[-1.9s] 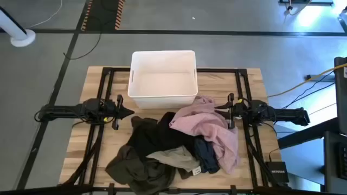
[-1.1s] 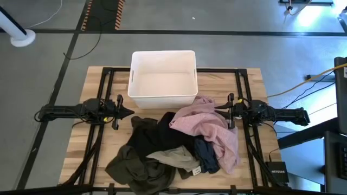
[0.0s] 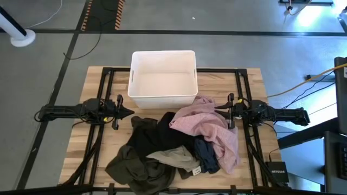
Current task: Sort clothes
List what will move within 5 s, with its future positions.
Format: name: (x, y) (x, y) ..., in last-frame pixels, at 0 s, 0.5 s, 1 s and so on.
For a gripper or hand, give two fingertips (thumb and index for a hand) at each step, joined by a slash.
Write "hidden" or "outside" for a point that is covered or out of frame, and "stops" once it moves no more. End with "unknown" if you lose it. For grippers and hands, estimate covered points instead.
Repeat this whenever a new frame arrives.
robot's left gripper: (134, 112)/(134, 112) (134, 111)/(134, 111) (134, 109)/(134, 109) (125, 97)/(125, 97) (121, 90)/(121, 90) (122, 91)/(122, 91) stops
robot's right gripper: (214, 111)/(214, 108) (214, 111)/(214, 108) (215, 111)/(215, 108) (218, 106)/(218, 103) (219, 99)/(219, 96) (212, 107)/(212, 97) (219, 124)/(220, 115) (219, 137)/(218, 126) (220, 138)/(219, 127) (216, 129)/(218, 118) (212, 123)/(214, 112)

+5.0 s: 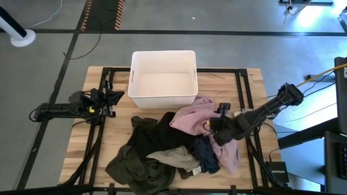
pink garment: (209, 128) (211, 127) (211, 127) (211, 126) (206, 115) (203, 101) (197, 78) (188, 56) (187, 48) (164, 61) (161, 71)
human hand: outside outside outside outside outside outside outside outside (183, 187)/(188, 180) (179, 189)/(183, 183) (181, 193)/(188, 190)
robot's right gripper: (212, 123)/(214, 112) (209, 129)/(209, 119) (210, 124)/(210, 123) (206, 119)/(206, 119) (201, 108)/(201, 108) (207, 80)/(207, 80) (211, 39)/(211, 39) outside outside (161, 18)/(161, 18) (165, 46)/(165, 45)

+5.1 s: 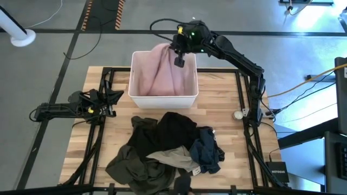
pink garment: (162, 73) (164, 78) (166, 80) (166, 80) stops
human hand: (181, 194)/(189, 192) (183, 194)/(190, 190) (184, 194)/(191, 189) (187, 194)/(195, 190) (192, 194)/(200, 190) outside outside outside outside outside outside
robot's right gripper: (169, 47)/(169, 47) (174, 63)/(174, 63) (174, 69)/(174, 68) (174, 69)/(175, 66) (181, 71)/(183, 64) (188, 102)/(187, 94) (194, 134)/(191, 126) (206, 147)/(204, 137) (208, 161)/(206, 153) (202, 152)/(201, 144) (201, 147)/(200, 140)

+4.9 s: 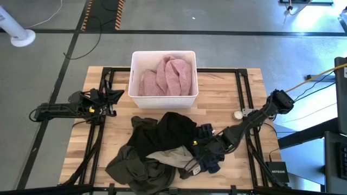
navy garment with white tag: (207, 152) (207, 153) (208, 152) (207, 151) (202, 136) (196, 117) (188, 89) (178, 71) (170, 78) (171, 83) (173, 85)
robot's right gripper: (201, 147)/(200, 139) (200, 150)/(198, 143) (198, 146)/(197, 142) (198, 139)/(198, 139) (198, 126)/(198, 126) (193, 101)/(193, 100) (195, 67)/(195, 66) (183, 48)/(184, 47) (174, 60)/(175, 58) (181, 74)/(184, 67) (195, 83)/(197, 75)

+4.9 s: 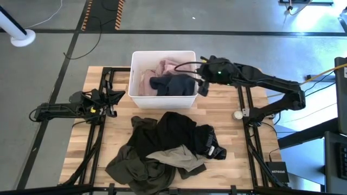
small black garment with print: (208, 144) (208, 144) (208, 144) (208, 144) (208, 143) (209, 142) (208, 141) (206, 138) (199, 128) (190, 101) (181, 74)
robot's right gripper: (193, 79)/(196, 71) (203, 114)/(203, 105) (213, 138)/(211, 129) (212, 142)/(208, 135) (208, 139)/(204, 133) (207, 138)/(204, 135) (209, 135)/(209, 135) (208, 134)/(208, 134) (201, 126)/(201, 125) (196, 98)/(196, 97) (188, 62)/(189, 62)

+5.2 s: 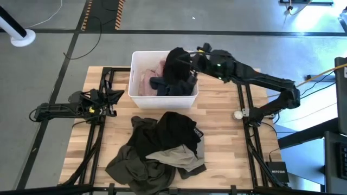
small black garment with print: (177, 67) (173, 74) (174, 79) stops
large black garment: (164, 135) (164, 135) (164, 135) (164, 135) (164, 135) (164, 135) (164, 134) (164, 132) (164, 130) (165, 128) (166, 111)
robot's right gripper: (183, 59)/(184, 58) (177, 67)/(179, 62) (186, 73)/(189, 64) (190, 95)/(190, 85) (186, 130)/(184, 120) (175, 143)/(174, 133) (170, 144)/(169, 135) (168, 137)/(168, 128) (171, 127)/(170, 125) (174, 113)/(174, 112) (172, 90)/(173, 89)

